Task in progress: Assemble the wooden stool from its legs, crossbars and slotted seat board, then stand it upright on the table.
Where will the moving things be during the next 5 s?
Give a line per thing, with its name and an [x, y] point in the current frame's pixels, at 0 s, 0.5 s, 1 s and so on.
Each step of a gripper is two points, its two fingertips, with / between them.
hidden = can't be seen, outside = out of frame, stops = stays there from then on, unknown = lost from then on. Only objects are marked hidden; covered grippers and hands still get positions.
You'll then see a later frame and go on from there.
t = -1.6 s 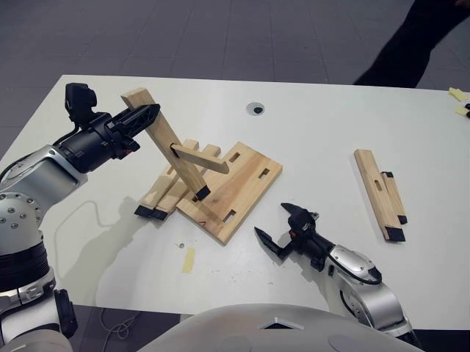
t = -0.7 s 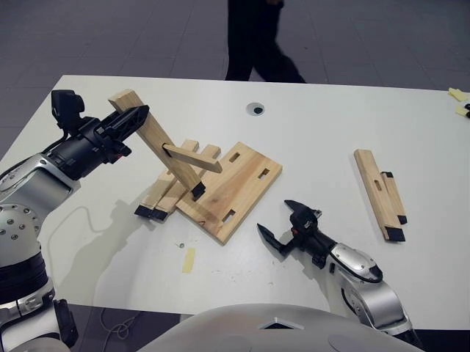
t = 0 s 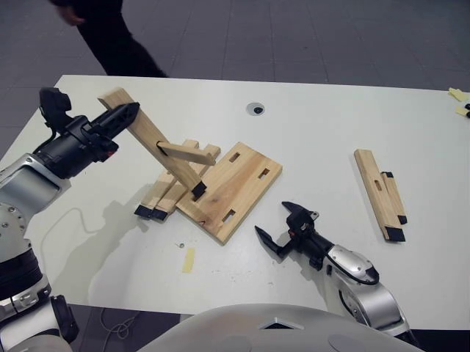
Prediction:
slotted wooden seat board: [230, 192] [230, 192] [230, 192] [232, 191] [233, 190] [235, 188] [237, 183] stops
wooden stool leg: [152, 142] [153, 145] [158, 149] [166, 154] [174, 159] [180, 159] [180, 154] stops
thin wooden crossbar: [187, 153] [187, 157] [191, 163] [201, 171] [211, 179] [218, 181] stops
left gripper: [140, 104]/[134, 102] [143, 109]/[137, 107] [149, 115]/[142, 113] [161, 124]/[151, 122] [173, 134]/[160, 130] [185, 143]/[170, 139] [165, 89]/[143, 86] [138, 61]/[109, 60] [169, 186]/[144, 182] [162, 198]/[136, 189] [158, 198]/[139, 186]
right gripper: [255, 226]/[281, 202] [253, 226]/[280, 202] [253, 225]/[280, 201] [254, 223]/[281, 199] [255, 221]/[282, 197] [256, 217]/[283, 192] [256, 213]/[283, 187] [260, 213]/[286, 188] [270, 212]/[294, 185] [272, 208]/[295, 181] [270, 206]/[293, 179]

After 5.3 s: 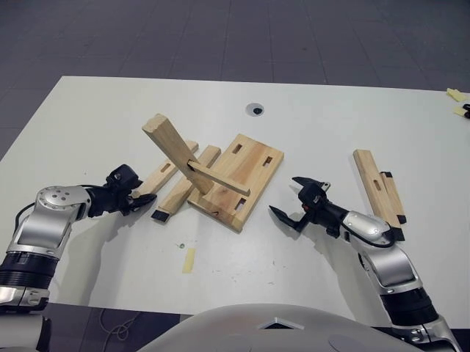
slotted wooden seat board: [237, 183] [237, 183] [237, 183] [237, 183] [237, 183] [237, 183] [237, 183] [240, 183] [255, 186] [266, 186] [266, 186]
wooden stool leg: [178, 153] [178, 153] [178, 153] [178, 153] [178, 153] [178, 153] [178, 153] [184, 158] [216, 179] [244, 188] [243, 188]
thin wooden crossbar: [220, 178] [220, 178] [220, 178] [220, 178] [220, 178] [220, 178] [220, 178] [227, 180] [265, 189] [290, 188] [290, 188]
wooden stool leg: [161, 172] [156, 157] [131, 22] [274, 59] [284, 67] [302, 62] [319, 57] [350, 55] [392, 54] [394, 57] [397, 60]
left gripper: [156, 196]/[143, 182] [155, 177]/[139, 168] [131, 62]/[104, 44] [235, 100]/[220, 69] [243, 110]/[231, 79] [218, 68]/[184, 49] [193, 25]/[138, 18] [157, 41]/[89, 25] [210, 157]/[180, 111] [224, 111]/[182, 73] [258, 181]/[238, 140]
right gripper: [269, 205]/[292, 178] [272, 191]/[299, 167] [336, 42]/[352, 48] [303, 0]/[310, 4] [313, 0]/[307, 20] [331, 0]/[325, 17] [348, 0]/[343, 14] [377, 4]/[372, 19] [409, 11]/[404, 27] [409, 16]/[405, 32] [413, 21]/[408, 36]

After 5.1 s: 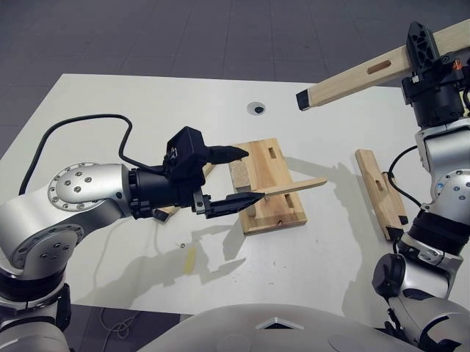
slotted wooden seat board: [266, 186] [262, 172] [259, 158] [258, 155] [258, 155] [258, 155] [258, 155] [250, 160] stops
wooden stool leg: [243, 188] [252, 171] [260, 155] [261, 149] [260, 149] [258, 149] [255, 150] [236, 155] [228, 153] [231, 153] [236, 155]
thin wooden crossbar: [290, 188] [292, 166] [293, 144] [293, 139] [292, 139] [291, 139] [287, 142] [272, 148] [266, 149] [269, 148] [273, 147]
wooden stool leg: [398, 61] [381, 71] [364, 80] [346, 98] [334, 107] [326, 114] [321, 116] [312, 121] [314, 116] [317, 116] [320, 117]
wooden stool leg: [188, 184] hidden hidden [180, 190] [179, 191] stops
left gripper: [265, 194]/[249, 153] [273, 172]/[254, 140] [280, 150]/[259, 127] [269, 162]/[250, 137] [275, 169]/[247, 132] [278, 173]/[248, 134] [274, 176]/[245, 137] [258, 161]/[229, 120] [249, 158]/[222, 111] [247, 158]/[228, 119] [251, 151]/[240, 126]
right gripper: [413, 22]/[409, 37] [382, 37]/[386, 43] [351, 53]/[362, 49] [330, 74]/[342, 69] [317, 86]/[329, 81] [310, 93]/[322, 87] [304, 95]/[316, 89] [292, 102]/[303, 95] [294, 97]/[305, 91] [298, 97]/[308, 90] [302, 97]/[313, 91]

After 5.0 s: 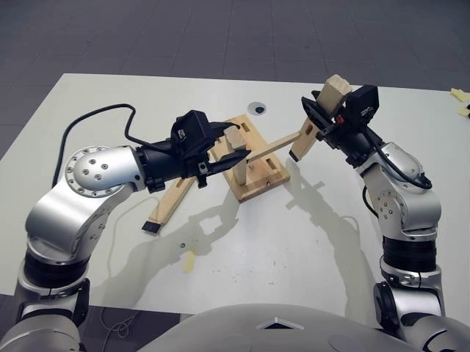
wooden stool leg: [236, 155] [248, 153] [248, 152] [246, 150] [242, 149] [239, 148] stops
thin wooden crossbar: [273, 147] [281, 142] [280, 141] [279, 139] [276, 138] [273, 138] stops
wooden stool leg: [320, 117] [317, 119] [316, 118] [317, 115] [316, 115] [311, 114] [307, 113] [304, 111] [303, 110] [303, 112] [302, 114]
left gripper: [251, 151]/[240, 126] [264, 148]/[252, 125] [265, 148]/[252, 124] [262, 145]/[249, 121] [257, 143]/[244, 119] [252, 144]/[239, 121] [248, 144]/[236, 122] [250, 144]/[237, 121] stops
right gripper: [302, 97]/[313, 91] [301, 99]/[312, 93] [301, 96]/[313, 92] [304, 92]/[315, 89] [303, 92]/[314, 89] [298, 92]/[309, 88] [292, 92]/[303, 88] [286, 92]/[297, 85] [285, 90]/[296, 84] [290, 89]/[301, 85] [291, 90]/[302, 87]

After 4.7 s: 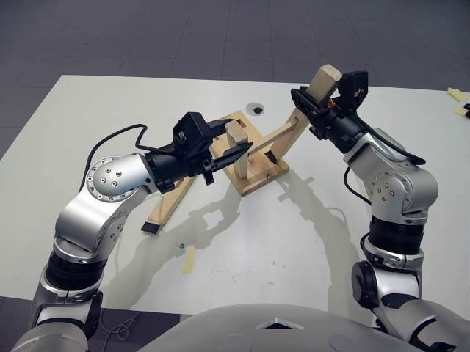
slotted wooden seat board: [245, 153] [243, 153] [243, 153] [246, 153] [247, 154] [243, 156] [238, 158] [237, 159] [238, 159] [236, 161] [229, 165]
wooden stool leg: [238, 149] [238, 149] [238, 149] [238, 151] [238, 152] [234, 153] [231, 154] [230, 155] [232, 155] [216, 156] [186, 154]
thin wooden crossbar: [272, 136] [272, 137] [271, 137] [271, 138] [271, 139] [268, 142] [264, 145] [263, 146] [265, 145] [254, 151] [229, 160]
wooden stool leg: [303, 113] [302, 114] [301, 115] [302, 113] [303, 112] [299, 117] [295, 121] [294, 123] [296, 122] [291, 131] [271, 149]
left gripper: [253, 143]/[239, 120] [253, 143]/[240, 120] [254, 143]/[241, 121] [253, 145]/[240, 123] [253, 149]/[239, 126] [257, 162]/[239, 132] [261, 174]/[239, 139] [260, 164]/[234, 124] [250, 63]/[200, 45] [195, 1]/[134, 0] [173, 0]/[113, 0]
right gripper: [291, 89]/[302, 87] [291, 90]/[301, 87] [290, 90]/[301, 88] [289, 92]/[299, 88] [286, 95]/[297, 90] [280, 106]/[292, 101] [275, 117]/[288, 112] [278, 93]/[293, 92] [309, 75]/[320, 75] [303, 100]/[324, 98] [291, 106]/[320, 105]

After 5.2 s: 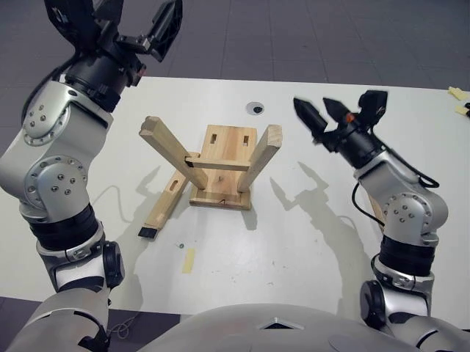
slotted wooden seat board: [225, 167] [225, 167] [226, 165] [226, 162] [224, 158] [223, 163] [225, 180] [228, 190] [232, 201] [262, 193] [291, 182]
wooden stool leg: [173, 152] [173, 152] [176, 152] [182, 150] [186, 149] [202, 159] [238, 183] [267, 172] [297, 161] [307, 129] [312, 100]
thin wooden crossbar: [217, 164] [217, 164] [218, 161] [225, 156] [228, 152] [237, 152] [258, 158] [263, 153] [268, 147] [275, 131] [281, 117]
wooden stool leg: [261, 157] [261, 157] [260, 152] [266, 144] [267, 136] [271, 132] [278, 131] [263, 125] [248, 120] [247, 118] [250, 117]
wooden stool leg: [170, 195] [170, 195] [170, 193] [170, 193] [169, 192] [164, 194] [154, 199] [151, 199] stops
yellow tape strip: [189, 260] [189, 260] [189, 260] [189, 260] [189, 260] [189, 260] [189, 260] [195, 262] [202, 264] stops
left gripper: [180, 0]/[120, 0] [202, 0]/[132, 0] [207, 54]/[157, 48] [209, 53]/[163, 53] [195, 64]/[157, 71] [204, 93]/[169, 93] [246, 148]/[210, 122] [237, 126]/[197, 100] [227, 104]/[184, 78] [224, 103]/[180, 80] [222, 106]/[178, 85]
right gripper: [294, 98]/[323, 98] [273, 0]/[312, 0] [230, 112]/[256, 93] [243, 91]/[269, 77] [258, 70]/[279, 68] [295, 50]/[313, 56] [366, 32]/[380, 38] [330, 94]/[354, 83] [295, 157]/[328, 128] [312, 161]/[349, 135] [336, 153]/[375, 133]

